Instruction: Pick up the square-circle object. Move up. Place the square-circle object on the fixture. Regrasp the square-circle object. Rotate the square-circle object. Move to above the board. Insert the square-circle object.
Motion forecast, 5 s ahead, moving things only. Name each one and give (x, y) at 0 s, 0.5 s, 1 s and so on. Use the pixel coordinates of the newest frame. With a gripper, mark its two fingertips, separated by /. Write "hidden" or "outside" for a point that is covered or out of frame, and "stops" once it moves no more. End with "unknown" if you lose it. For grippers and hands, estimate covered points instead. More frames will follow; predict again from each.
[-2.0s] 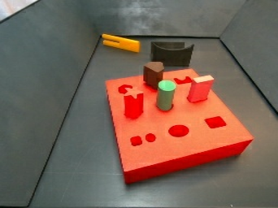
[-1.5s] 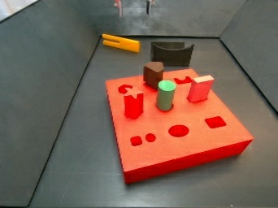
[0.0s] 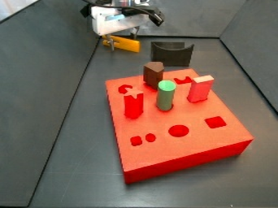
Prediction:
yellow two-pronged square-circle peg: (122, 43) (122, 44) (124, 44) (124, 38) (125, 29) (124, 15) (124, 2) (131, 2) (144, 10) (156, 7) (167, 4)
gripper: (132, 44)/(114, 50) (128, 45)/(120, 48) (130, 44)/(122, 47) (130, 42)/(122, 44) (130, 30)/(122, 33) (130, 18)/(121, 20) (130, 3)/(120, 5) (136, 3)/(125, 5) (150, 12)/(138, 13) (163, 17)/(151, 18) (180, 8)/(166, 9)

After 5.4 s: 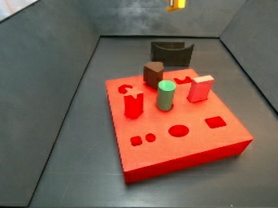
yellow two-pronged square-circle peg: (176, 2) (175, 11) (174, 20) (173, 29) (174, 37) (173, 41) stops
gripper: (184, 6)/(170, 7) (184, 5)/(170, 6) (182, 13)/(169, 14) (180, 36)/(168, 36) (180, 43)/(169, 43) (189, 41)/(162, 40) (194, 21)/(165, 20) (189, 10)/(160, 9) (174, 10)/(144, 9) (153, 26)/(124, 24) (149, 47)/(122, 39)

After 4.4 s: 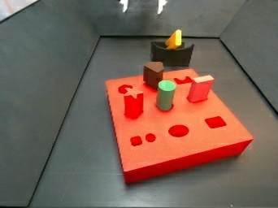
gripper: (158, 17)/(129, 16) (150, 46)/(122, 40) (147, 49)/(125, 38) (144, 51)/(130, 35) (141, 51)/(135, 32) (139, 52)/(139, 30) (150, 52)/(150, 29) (161, 52)/(160, 29) (169, 52)/(168, 30) (175, 52)/(174, 30) (178, 52)/(177, 30)

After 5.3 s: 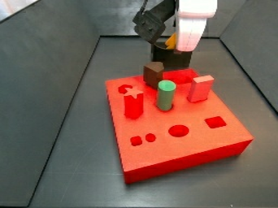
yellow two-pronged square-circle peg: (173, 41) (173, 41) (173, 41) (173, 41) (173, 41) (173, 41) (172, 39) (168, 30) (151, 15) (131, 0) (125, 1)
gripper: (178, 52)/(177, 30) (178, 52)/(177, 30) (178, 52)/(177, 30) (178, 52)/(177, 30) (178, 52)/(177, 30) (178, 52)/(177, 30) (178, 52)/(177, 30) (174, 30)/(173, 20) (156, 8)/outside outside outside

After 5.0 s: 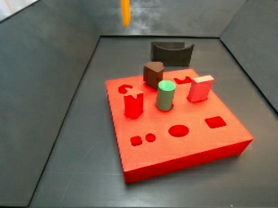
yellow two-pronged square-circle peg: (125, 1) (123, 4) (122, 4) (122, 4) (122, 4) (123, 6) (123, 17) (123, 28) (123, 36) stops
gripper: outside outside outside outside outside outside (115, 4)/(129, 4) (117, 26)/(130, 27) (118, 28)/(130, 28) (118, 28)/(130, 28) (110, 17)/(138, 17)

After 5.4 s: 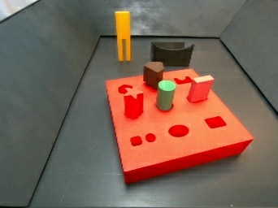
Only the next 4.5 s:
gripper: (107, 1)/(137, 0) (107, 3)/outside (109, 4)/outside (113, 5)/outside (118, 6)/outside (123, 6)/outside (129, 5)/outside (133, 4)/outside (136, 3)/outside (137, 2)/(107, 1)

